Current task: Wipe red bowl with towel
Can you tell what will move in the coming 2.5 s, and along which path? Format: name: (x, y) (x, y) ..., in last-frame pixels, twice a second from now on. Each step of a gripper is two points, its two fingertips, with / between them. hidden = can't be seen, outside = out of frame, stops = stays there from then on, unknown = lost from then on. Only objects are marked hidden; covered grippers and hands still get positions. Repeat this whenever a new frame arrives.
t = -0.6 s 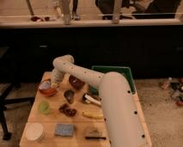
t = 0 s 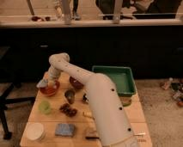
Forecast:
light blue-gray towel: (43, 84) (44, 85) (46, 86) (45, 87) (43, 87) (43, 88)
robot's right gripper: (49, 84)/(48, 83) (48, 88)/(48, 87) (50, 89)/(50, 88) (51, 86)/(51, 86) (48, 87)/(48, 86) (49, 88)/(49, 87)

